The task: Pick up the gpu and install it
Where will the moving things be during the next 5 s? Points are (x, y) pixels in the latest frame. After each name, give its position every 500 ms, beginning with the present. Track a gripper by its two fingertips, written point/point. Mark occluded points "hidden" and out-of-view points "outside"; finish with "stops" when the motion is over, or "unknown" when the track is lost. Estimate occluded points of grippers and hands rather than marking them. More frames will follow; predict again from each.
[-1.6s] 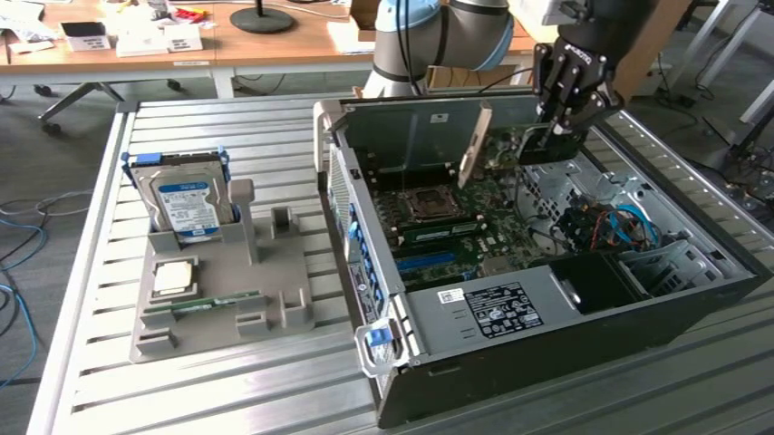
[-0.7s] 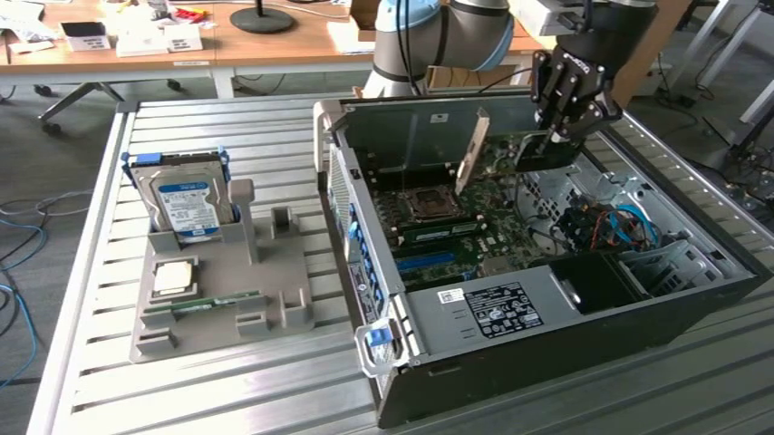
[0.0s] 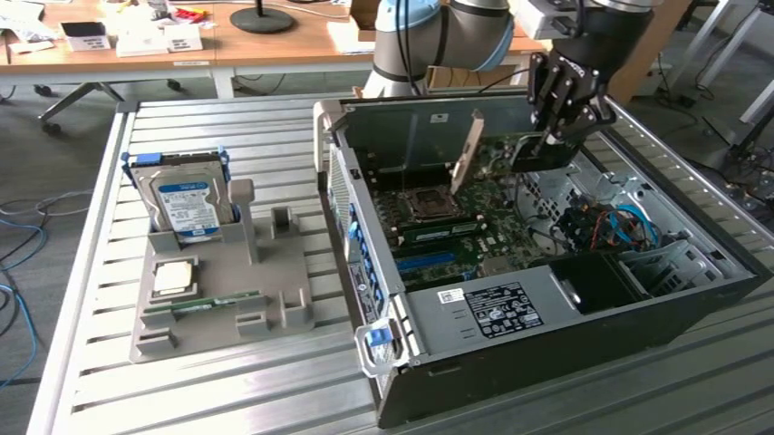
green graphics card with metal bracket: (513, 156) (511, 157) (510, 158) (505, 159) (502, 160) (501, 162) (498, 166) (497, 168) stops
gripper: (534, 143)/(541, 153) (533, 147)/(539, 156) (532, 147)/(538, 157) (528, 148)/(534, 157) (526, 148)/(532, 158) (524, 150)/(530, 160) (521, 156)/(527, 165) (520, 158)/(526, 168) stops

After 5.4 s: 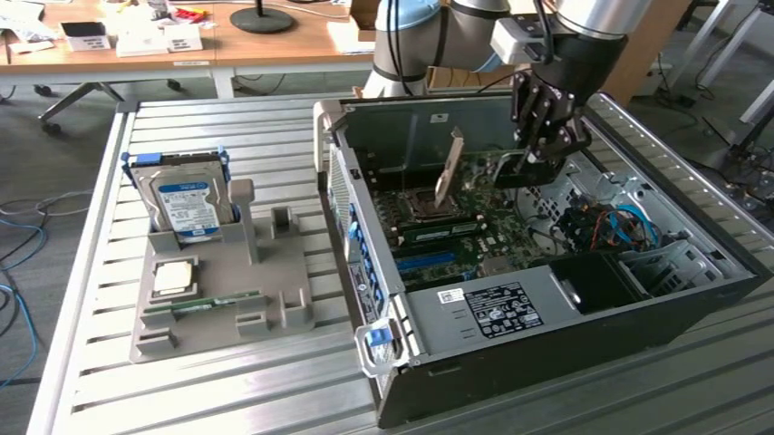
green graphics card with metal bracket: (493, 172) (492, 173) (491, 174) (490, 176) (489, 177) (488, 177) (486, 178) (484, 180) (484, 182) stops
gripper: (517, 161)/(523, 170) (515, 164)/(521, 173) (515, 164)/(521, 174) (514, 167)/(520, 176) (514, 168)/(519, 177) (513, 168)/(519, 177) (510, 168)/(516, 178) (508, 171)/(514, 180) (507, 172)/(512, 182) stops

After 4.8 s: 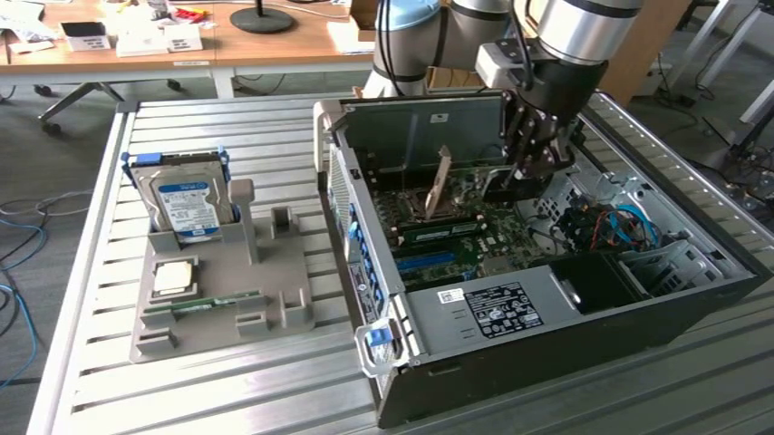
green graphics card with metal bracket: (483, 186) (482, 189) (480, 192) (477, 194) (473, 196) (472, 199) (470, 201) (469, 203) (467, 204) stops
gripper: (505, 176)/(511, 186) (506, 180)/(511, 190) (505, 182)/(510, 192) (500, 184)/(506, 193) (497, 187)/(502, 197) (495, 190)/(500, 200) (494, 191)/(499, 201) (492, 194)/(497, 204) (491, 194)/(496, 204) (487, 195)/(492, 205) (485, 197)/(490, 207)

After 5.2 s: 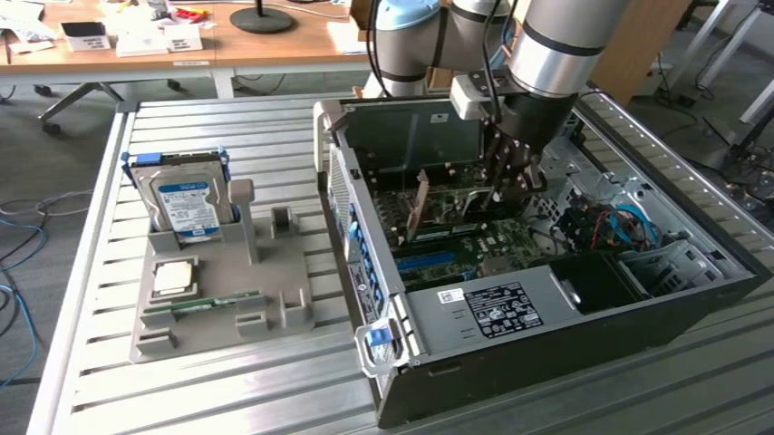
green graphics card with metal bracket: (462, 208) (460, 209) (458, 212) (457, 214) (455, 217) (453, 219) (451, 220) (449, 221) (446, 224) stops
gripper: (485, 197)/(490, 207) (485, 198)/(489, 208) (483, 201)/(487, 211) (482, 204)/(487, 214) (481, 207)/(485, 217) (478, 209)/(483, 219) (475, 210)/(480, 220) (474, 212)/(478, 222) (471, 215)/(476, 225) stops

